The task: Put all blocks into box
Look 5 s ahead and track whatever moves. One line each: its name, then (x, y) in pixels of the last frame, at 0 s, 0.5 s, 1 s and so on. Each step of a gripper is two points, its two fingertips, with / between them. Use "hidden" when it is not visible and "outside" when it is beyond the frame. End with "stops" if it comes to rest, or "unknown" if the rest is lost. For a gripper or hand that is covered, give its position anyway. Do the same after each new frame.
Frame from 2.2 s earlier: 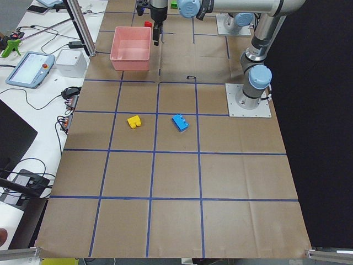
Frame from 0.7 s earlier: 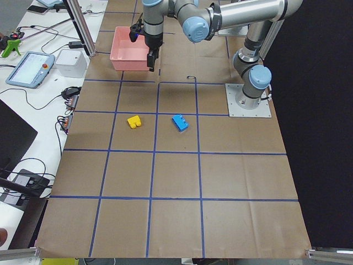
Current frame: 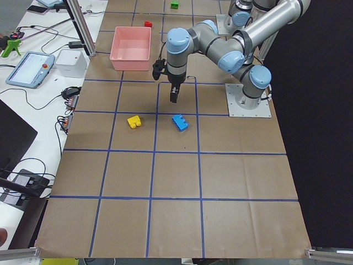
blue block: (180, 123) (180, 123) (180, 123) (180, 123) (180, 123) (180, 123) (180, 123) (177, 122) (173, 122) (166, 118) (150, 104)
robot's left gripper: (174, 102)/(177, 87) (176, 104)/(180, 90) (170, 100)/(183, 89) (169, 106)/(183, 98) (167, 118)/(180, 111) (170, 121)/(182, 114) (173, 123)/(186, 116) (174, 124)/(186, 117) (174, 124)/(182, 120) (160, 121)/(167, 114) (143, 106)/(148, 97)
robot's right gripper: outside outside outside outside outside (174, 3)/outside (174, 5)/outside (175, 7)/(176, 1) (175, 5)/(175, 1) outside outside

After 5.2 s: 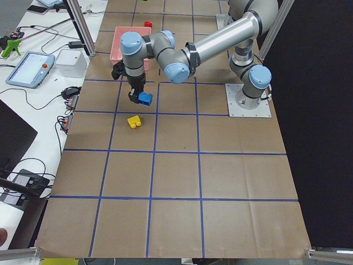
blue block: (143, 98) (131, 82) (119, 65) (117, 56) (121, 50) (125, 45) (125, 51) (126, 58) hidden hidden hidden
red block: (148, 24) hidden hidden hidden hidden hidden hidden (148, 24) (147, 21) (146, 18) (143, 18)
robot's left gripper: (137, 102)/(141, 94) (122, 91)/(125, 82) (112, 72)/(113, 64) (115, 53)/(115, 46) (122, 47)/(122, 40) (124, 49)/(123, 43) (124, 42)/(123, 33) (120, 46)/(120, 35) (113, 77)/(112, 65) (110, 103)/(105, 90) (127, 116)/(120, 104)
robot's right gripper: (144, 2)/outside (133, 24)/(128, 22) (135, 28)/(128, 25) (139, 18)/(134, 13) outside (146, 7)/outside (147, 21)/(147, 13) (148, 26)/(150, 19) (149, 29)/(151, 22) (149, 26)/(149, 23) (145, 14)/(146, 11)

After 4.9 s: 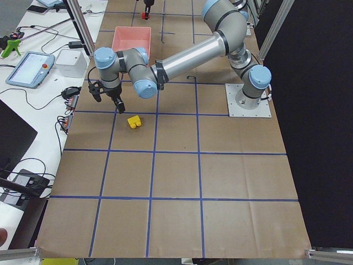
yellow block: (134, 121) (134, 121) (134, 121) (133, 121) (132, 119) (130, 111) (126, 87) (123, 64) (122, 54) (122, 45) (122, 48)
red block: (145, 16) (137, 23) (129, 31) (131, 36) (140, 41) (146, 44) hidden hidden hidden (142, 41) (142, 41)
robot's left gripper: (122, 113)/(115, 101) (137, 121)/(129, 110) (139, 124)/(131, 114) (139, 127)/(131, 116) (138, 126)/(133, 119) (135, 119)/(129, 111) (133, 98)/(130, 89) (124, 69)/(125, 61) (119, 47)/(122, 40) (120, 49)/(124, 43) (123, 51)/(127, 42)
robot's right gripper: (146, 19)/(147, 16) (139, 7)/(139, 4) (130, 33)/(128, 31) (129, 38)/(126, 36) (139, 42)/(134, 38) (141, 41)/(135, 36) (143, 23)/(138, 18) outside outside outside outside

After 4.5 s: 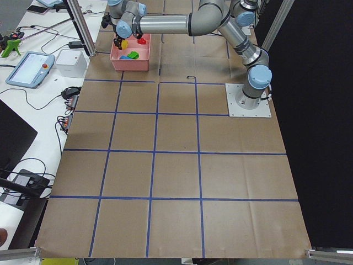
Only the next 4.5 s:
yellow block: (122, 44) (122, 48) (122, 52) stops
robot's left gripper: (121, 50)/(124, 44) (123, 50)/(127, 42) (124, 45)/(128, 35) (145, 51)/(148, 40) (159, 49)/(161, 39) (160, 48)/(162, 38) stops

